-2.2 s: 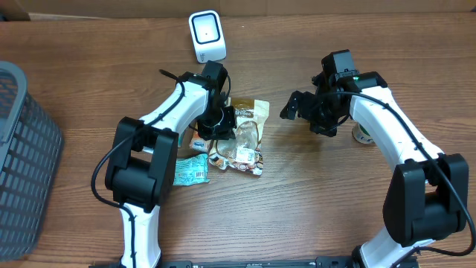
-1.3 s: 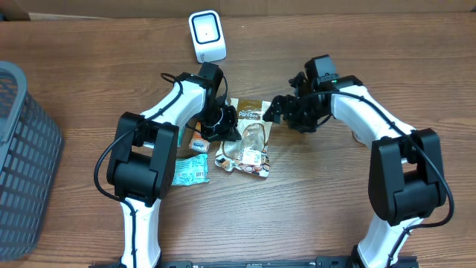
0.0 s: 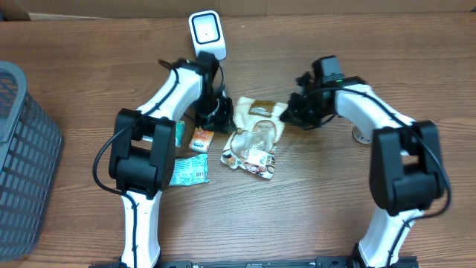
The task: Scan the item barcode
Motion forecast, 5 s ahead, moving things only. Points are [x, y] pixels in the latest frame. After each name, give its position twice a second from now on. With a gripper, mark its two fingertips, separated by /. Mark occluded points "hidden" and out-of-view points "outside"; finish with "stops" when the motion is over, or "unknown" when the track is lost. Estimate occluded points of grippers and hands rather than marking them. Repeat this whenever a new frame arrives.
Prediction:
beige and brown snack pouch: [254, 136] [272, 147] [271, 145] [268, 145] [266, 135] [264, 125] [263, 119] [263, 119] [260, 121] [261, 146] [262, 157]
robot's left gripper: [228, 130]/[232, 129] [232, 122]/[232, 122] [274, 157]/[274, 157] [271, 166]/[271, 166] [246, 154]/[246, 154] [244, 133]/[244, 133] [211, 92]/[211, 92] [210, 94]/[210, 94] [216, 94]/[216, 94] [218, 99]/[218, 99] [240, 147]/[240, 147]
robot's right gripper: [283, 119]/[283, 119] [302, 131]/[302, 131] [303, 129]/[303, 129] [296, 115]/[315, 125] [295, 93]/[318, 100] [294, 93]/[318, 97] [289, 87]/[308, 88] [282, 88]/[286, 88] [289, 111]/[294, 112] [294, 151]/[300, 152] [290, 136]/[305, 139]

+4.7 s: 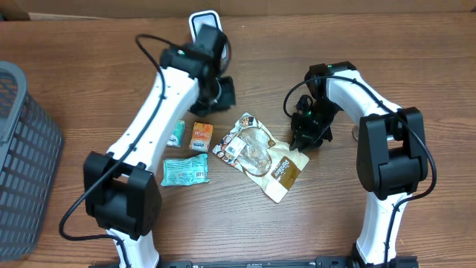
beige and brown snack pouch: [261, 156] [262, 157] [264, 154] [265, 153] [263, 149] [260, 144] [258, 144] [252, 143] [248, 142] stops
robot's left gripper: [226, 111]/[227, 111] [236, 152]/[236, 152] [241, 130]/[241, 130] [232, 142]/[232, 142] [226, 142]/[226, 142] [235, 133]/[235, 133] [247, 136]/[247, 136] [233, 142]/[233, 142] [232, 135]/[232, 135] stops
robot's right gripper: [293, 148]/[299, 150] [290, 136]/[305, 139] [284, 128]/[301, 131] [271, 124]/[285, 126] [270, 133]/[270, 133] [276, 126]/[276, 127] [268, 124]/[277, 128] [269, 123]/[279, 128] [269, 124]/[279, 128] [266, 125]/[276, 129] [248, 136]/[257, 138]

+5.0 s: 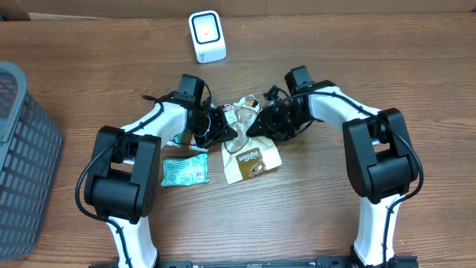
beige and brown snack pouch: [248, 140] [246, 140] [245, 139] [248, 137] [247, 109] [240, 93] [239, 91] hidden [222, 18] [216, 25] [219, 28]
robot's left gripper: [233, 138]/[233, 138] [233, 137]/[233, 137] [221, 122]/[221, 122] [131, 70]/[153, 66] [49, 87]/[93, 74] stops
robot's right gripper: [248, 136]/[257, 138] [244, 140]/[245, 140] [245, 139]/[245, 139] [248, 138]/[248, 138] [249, 107]/[249, 107] [243, 99]/[243, 99] [245, 91]/[245, 91] [238, 34]/[238, 34] [230, 17]/[230, 17] [222, 27]/[222, 27] [230, 28]/[230, 28]

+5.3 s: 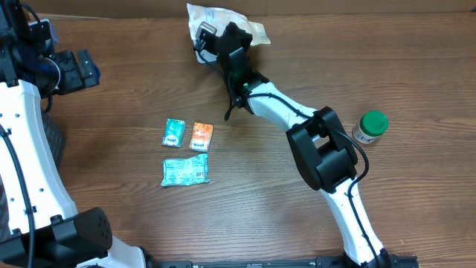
beige and brown snack pouch: [225, 27] [244, 29] [262, 31] [331, 68] [350, 97] [347, 106] stops
small orange tissue pack: [202, 137] [202, 137] [202, 137] [202, 137] [202, 137] [202, 137] [202, 137] [202, 137] [202, 137] [202, 137] [208, 128]
robot's right gripper: [233, 27]/[233, 27] [229, 28]/[229, 28] [271, 34]/[271, 34] [339, 73]/[339, 73] [353, 93]/[365, 101] [361, 89]/[377, 101] [303, 79]/[318, 86] [223, 121]/[235, 125] [208, 132]/[220, 135] [201, 141]/[210, 144] [207, 148]/[208, 149]

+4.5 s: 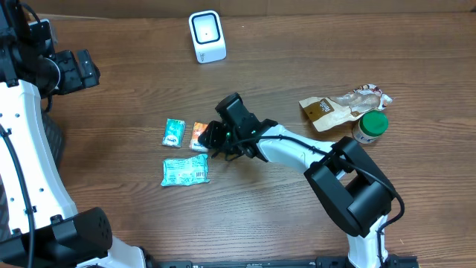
small orange tissue pack: [202, 137] [208, 128] [214, 119] [230, 100] [233, 124] [238, 128] [245, 125] [251, 123] [245, 126] [239, 129] [239, 129]
robot's right gripper: [201, 141]/[210, 144] [207, 148]/[208, 149] [219, 135]/[219, 135] [239, 111]/[239, 111] [238, 140]/[238, 140] [242, 129]/[257, 134] [247, 124]/[257, 126] [269, 106]/[269, 106] [266, 129]/[266, 129] [250, 134]/[251, 134] [250, 125]/[261, 123]

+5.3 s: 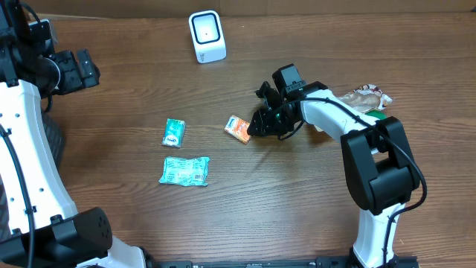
small orange tissue pack: [239, 130] [239, 129] [239, 131] [238, 132] [237, 133] [232, 133] [234, 133] [233, 133] [230, 135] [226, 106] [243, 77]
robot's right gripper: [250, 132]/[260, 132] [247, 126]/[257, 125] [247, 130]/[253, 131] [247, 131]/[252, 132] [250, 134]/[257, 136] [245, 136]/[250, 136] [246, 136]/[252, 137] [242, 137]/[248, 137] [241, 139]/[241, 139] [241, 107]/[242, 107] [257, 90]/[257, 90]

